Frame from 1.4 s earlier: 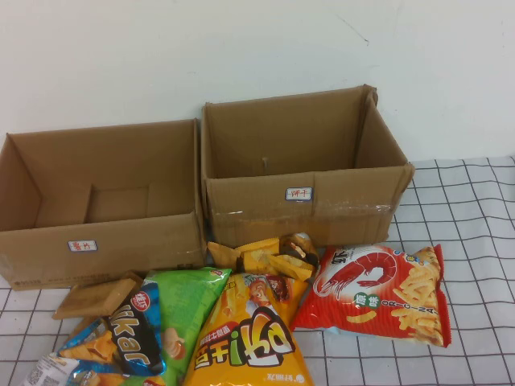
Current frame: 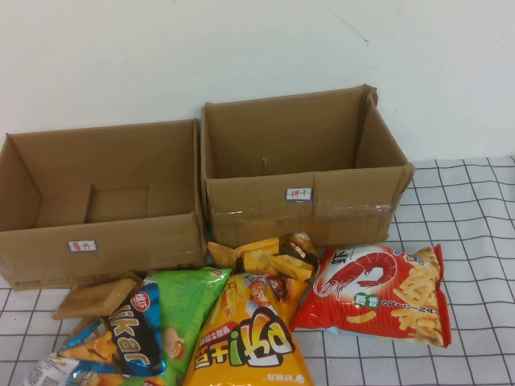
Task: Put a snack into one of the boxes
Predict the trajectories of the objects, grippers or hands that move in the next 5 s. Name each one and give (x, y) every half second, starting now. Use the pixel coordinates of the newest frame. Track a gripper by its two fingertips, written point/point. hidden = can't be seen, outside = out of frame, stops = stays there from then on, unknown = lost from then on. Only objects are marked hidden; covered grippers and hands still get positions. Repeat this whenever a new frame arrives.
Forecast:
red shrimp cracker bag: (376, 293) (376, 293) (376, 293) (376, 293) (375, 292) (373, 288) (369, 275) (384, 195) (240, 124) (144, 109) (109, 127)
robot's right gripper: outside outside outside (494, 269)/outside (423, 267)/(456, 272) (388, 267)/(416, 280) (380, 268)/(394, 279) (410, 175)/(419, 176) (259, 107)/(273, 99) (118, 86)/(136, 79) (131, 124)/(149, 120)

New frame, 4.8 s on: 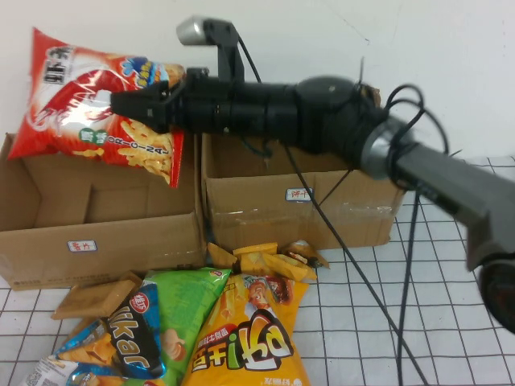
red shrimp cracker bag: (101, 107) (121, 157) (137, 197) stops
robot's right gripper: (118, 101)/(136, 98) (133, 138)/(159, 133) (138, 95)/(141, 95) outside outside outside outside outside outside stops

